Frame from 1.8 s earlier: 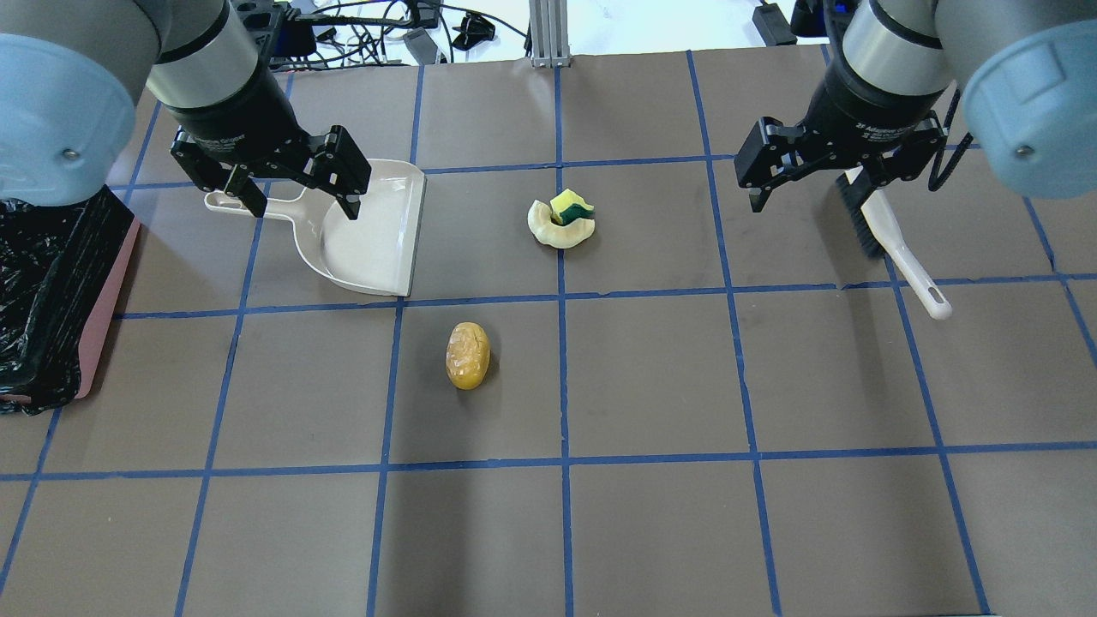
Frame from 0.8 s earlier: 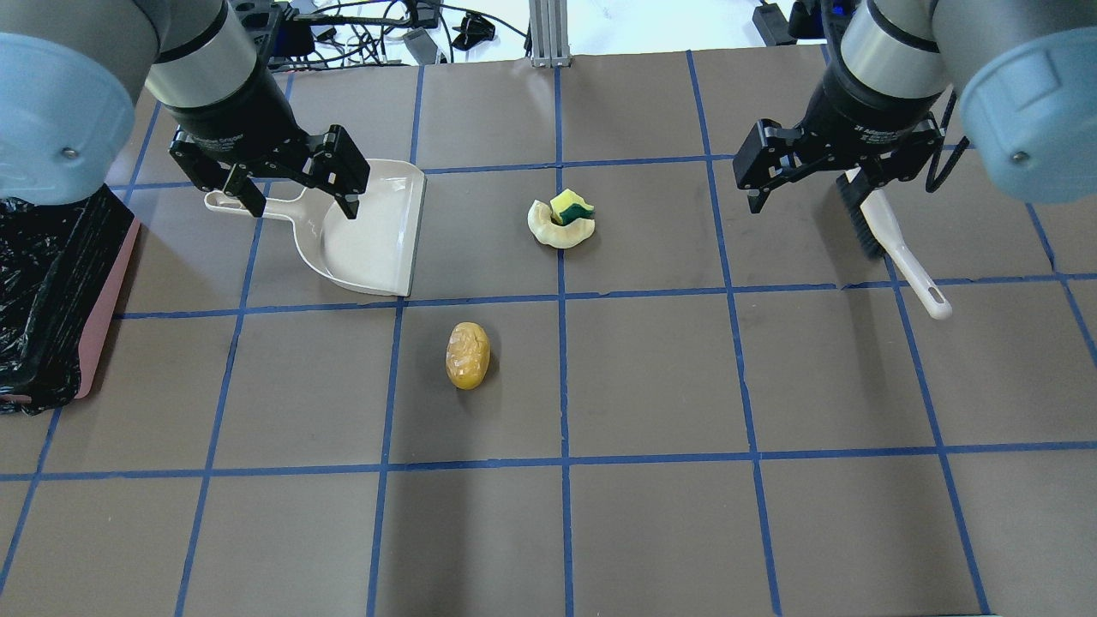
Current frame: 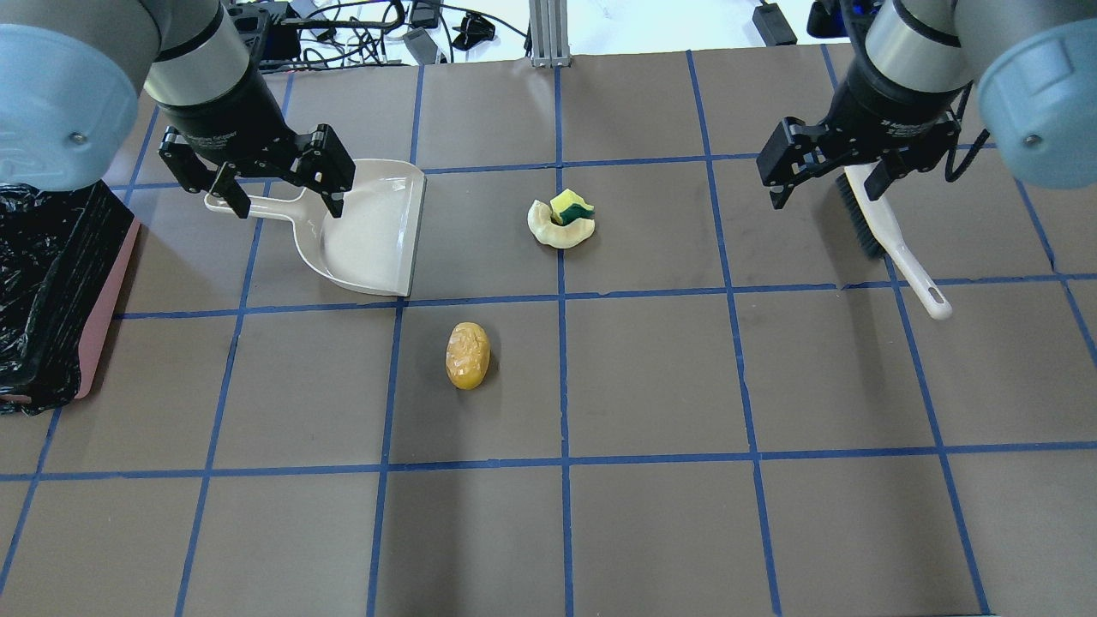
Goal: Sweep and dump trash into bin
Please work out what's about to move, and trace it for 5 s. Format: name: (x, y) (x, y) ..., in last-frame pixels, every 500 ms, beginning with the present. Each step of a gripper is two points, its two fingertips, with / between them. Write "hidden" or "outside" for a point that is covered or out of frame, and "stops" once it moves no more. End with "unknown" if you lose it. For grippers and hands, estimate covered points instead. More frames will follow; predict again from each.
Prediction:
robot's left gripper: (253, 213)/(338, 212) (245, 198)/(329, 190) (258, 181)/(334, 152) (245, 184)/(307, 138) (245, 185)/(286, 132) (257, 156)/(285, 104) (247, 164)/(270, 119) (239, 188)/(256, 147) (246, 204)/(258, 165) (252, 222)/(263, 185) (249, 232)/(259, 196)
robot's right gripper: (780, 201)/(867, 194) (839, 200)/(920, 190) (853, 203)/(932, 193) (857, 200)/(935, 189) (878, 208)/(947, 195) (880, 244)/(942, 228) (889, 274)/(948, 257) (893, 287)/(953, 271) (901, 300)/(949, 289) stops

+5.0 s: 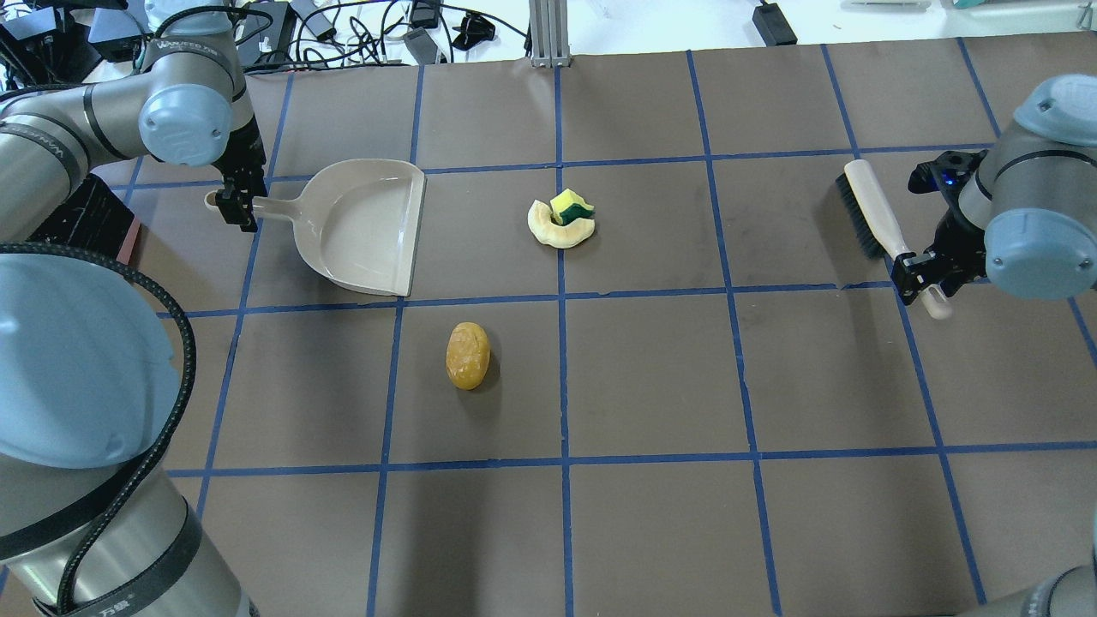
beige dustpan: (348, 225) (353, 212) (354, 191) (364, 175) (407, 186) (445, 197) (464, 210) (473, 216) stops
white hand brush with black bristles: (888, 233) (888, 233) (888, 231) (879, 228) (837, 219) (785, 214) (713, 212) (658, 204) (622, 199) (603, 220) (573, 231)
yellow and green sponge: (571, 207) (571, 207) (571, 207) (571, 207) (571, 207) (571, 207) (572, 207) (575, 208) (579, 209) (573, 210) (546, 209)
pale curved bread piece: (559, 228) (559, 228) (559, 228) (559, 228) (559, 228) (559, 228) (560, 229) (563, 229) (567, 228) (562, 226) (536, 223)
robot's left gripper: (250, 232)/(259, 196) (260, 218)/(264, 202) (256, 195)/(257, 178) (267, 179)/(269, 163) (321, 183)/(323, 168) (357, 192)/(359, 177) (375, 208)/(377, 193) (383, 212)/(384, 197) stops
robot's right gripper: (904, 299)/(943, 292) (904, 300)/(939, 294) (911, 300)/(929, 296) (913, 294)/(931, 291) (874, 274)/(893, 271) (787, 283)/(806, 282) (710, 277)/(729, 278) (639, 264)/(657, 267) (606, 260)/(623, 264) (607, 291)/(625, 293) (570, 299)/(588, 299)

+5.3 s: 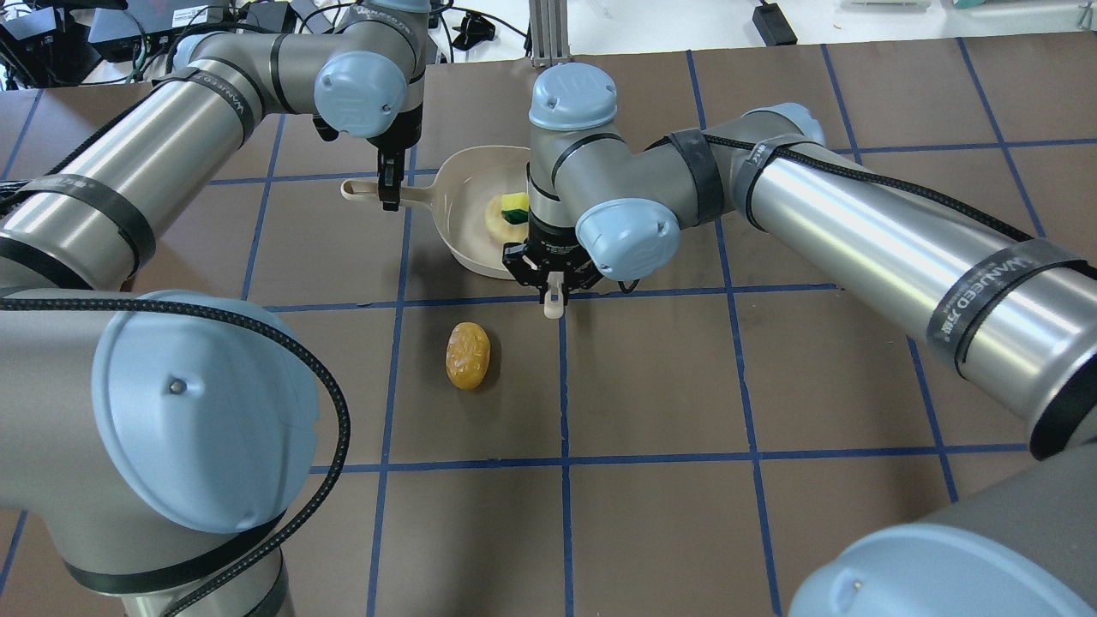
beige dustpan: (482, 211) (495, 206) (488, 203) (448, 192) (359, 192) (332, 252) (327, 307) (338, 333) (365, 337) (388, 335) (400, 334)
white hand brush with black bristles: (548, 231) (531, 233) (560, 229) (583, 249) (587, 332) (568, 394) (550, 428) (538, 431) (524, 423) (492, 413) (448, 404)
yellow and green sponge: (519, 207) (495, 210) (495, 204) (453, 193) (364, 194) (336, 251) (332, 305) (344, 333) (369, 338) (389, 338) hidden
pale curved bread piece: (511, 221) (488, 221) (484, 218) (440, 207) (351, 209) (321, 266) (316, 320) (329, 346) (355, 351) (374, 351) hidden
golden oval bread roll: (468, 355) (468, 355) (468, 355) (468, 355) (468, 355) (468, 355) (468, 355) (468, 355) (468, 355) hidden (432, 339)
robot's left gripper: (390, 210)/(391, 194) (410, 209)/(412, 194) (401, 206)/(404, 190) (357, 192)/(361, 176) (258, 182)/(265, 166) (209, 237)/(219, 220) (225, 312)/(232, 293) (225, 343)/(229, 323) (261, 346)/(264, 326) (286, 347)/(288, 328) (298, 347)/(300, 327)
robot's right gripper: (543, 299)/(561, 300) (525, 302)/(544, 303) (568, 303)/(588, 303) (592, 336)/(613, 336) (590, 405)/(612, 405) (561, 473)/(582, 473) (550, 505)/(571, 507) (536, 497)/(556, 500) (522, 494)/(542, 497) (469, 490)/(489, 493) (421, 479)/(441, 482)

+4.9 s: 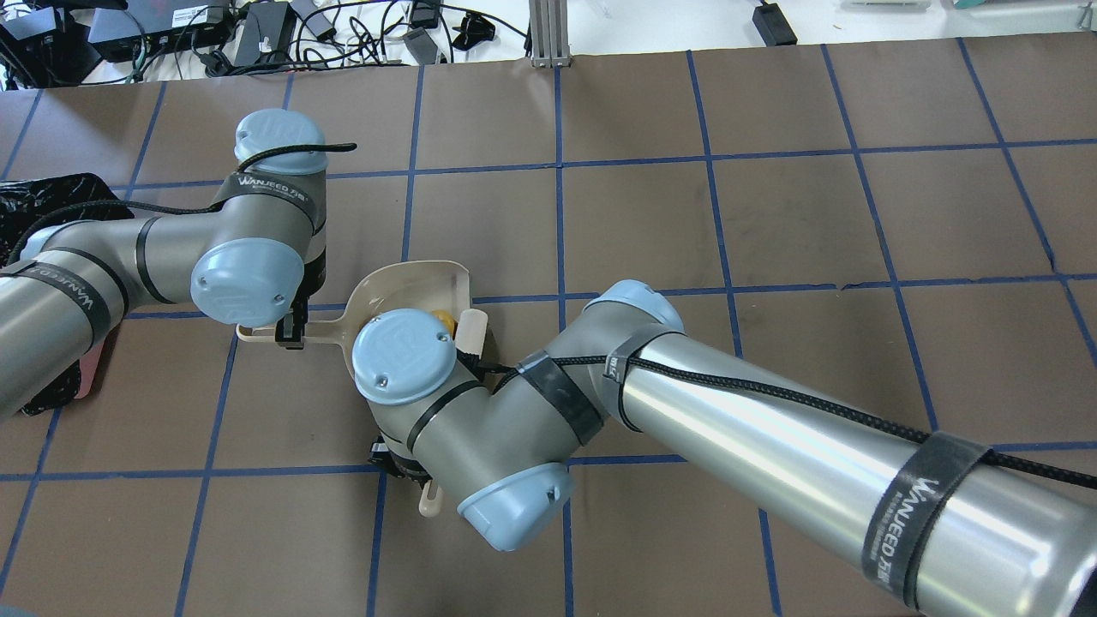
beige dustpan: (396, 334) (408, 334) (416, 334) (408, 317) (384, 282) (360, 247) (270, 230) (177, 213) (101, 206) (45, 213) (11, 244)
white hand brush with black bristles: (453, 406) (451, 395) (470, 382) (521, 349) (604, 296) (687, 243) (749, 220) (811, 198) (856, 192) (881, 204) (878, 226)
yellow and green sponge: hidden hidden hidden hidden hidden (355, 240) (261, 223) (166, 206) (82, 200) (17, 206) hidden
pale curved bread piece: hidden hidden hidden hidden hidden (351, 259) (260, 243) (166, 228) (84, 223) (21, 231) hidden
golden oval bread roll: (435, 341) (428, 336) hidden hidden hidden (398, 247) (307, 232) (214, 217) (132, 212) (64, 220) (21, 248)
robot's left gripper: (295, 347)/(297, 328) (315, 338)/(319, 319) (327, 321)/(334, 301) (319, 309)/(327, 290) (303, 272)/(310, 253) (260, 241)/(269, 222) (166, 216)/(176, 197) (56, 202)/(68, 182) outside outside outside
robot's right gripper: (429, 482)/(449, 485) (423, 477)/(443, 480) (469, 466)/(489, 465) (511, 449)/(533, 448) (591, 381)/(613, 379) (688, 315)/(710, 314) (800, 277)/(821, 277) (832, 258)/(852, 258) (869, 257)/(888, 256) (896, 271)/(914, 270) (885, 298)/(904, 298)

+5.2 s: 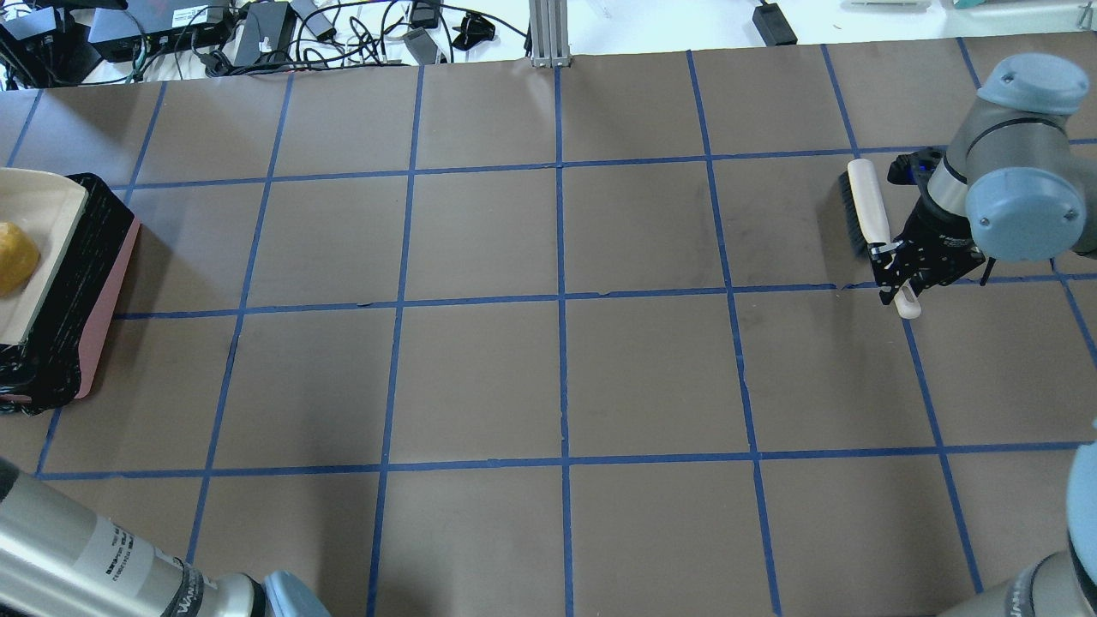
beige dustpan: (0, 254) (0, 283) (0, 291) hidden hidden hidden hidden hidden hidden (0, 175) (37, 170)
golden oval bread roll: (7, 257) (0, 284) hidden hidden hidden hidden hidden hidden (9, 345) (12, 343) hidden
robot's right gripper: (884, 300)/(903, 300) (884, 302)/(903, 302) (884, 300)/(903, 300) (884, 300)/(902, 299) (883, 299)/(903, 299) (876, 297)/(913, 297) (871, 292)/(923, 291) (878, 271)/(947, 269) (895, 254)/(968, 251) (894, 222)/(972, 220) (833, 193)/(916, 189)

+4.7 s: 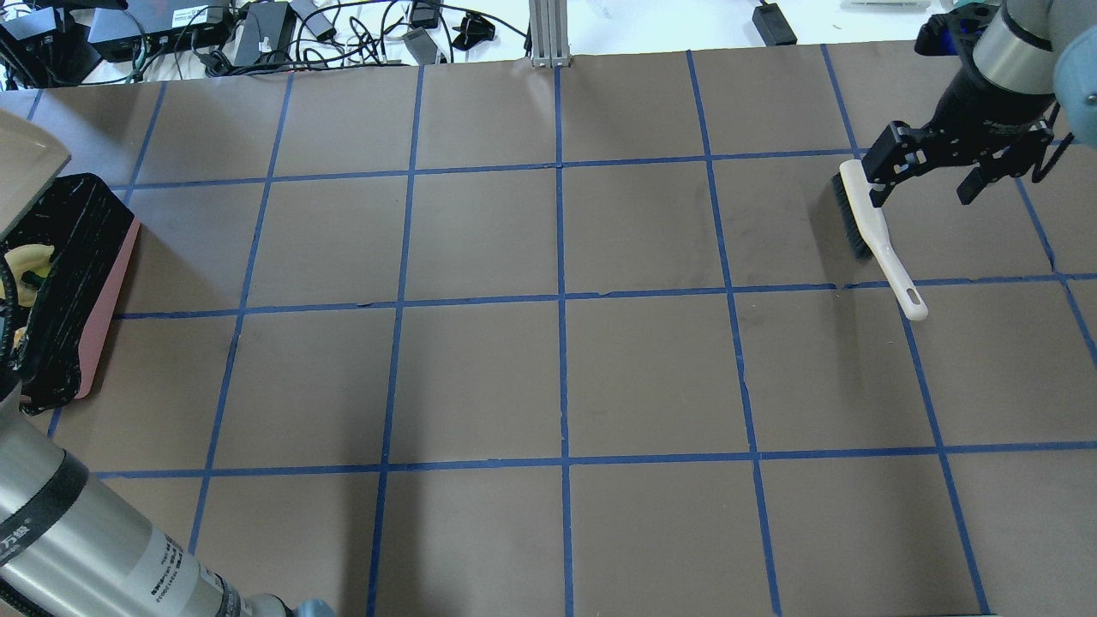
beige dustpan: (0, 175) (71, 166) (192, 168) (267, 162) (312, 155) (349, 185) (365, 210) (365, 221) (363, 217) (363, 225) (365, 228)
robot's left gripper: outside outside (83, 132)/(98, 117) (166, 154)/(173, 140) (217, 155)/(221, 141) (262, 178)/(267, 164) (273, 205)/(278, 191) (272, 215)/(278, 201) (273, 210)/(278, 195) (272, 218)/(277, 202) (273, 224)/(279, 206)
robot's right gripper: (873, 201)/(955, 199) (805, 189)/(889, 182) (757, 199)/(843, 192) (721, 214)/(806, 206) (729, 209)/(816, 201) (755, 200)/(844, 195) (768, 198)/(859, 194) (763, 203)/(855, 201) stops

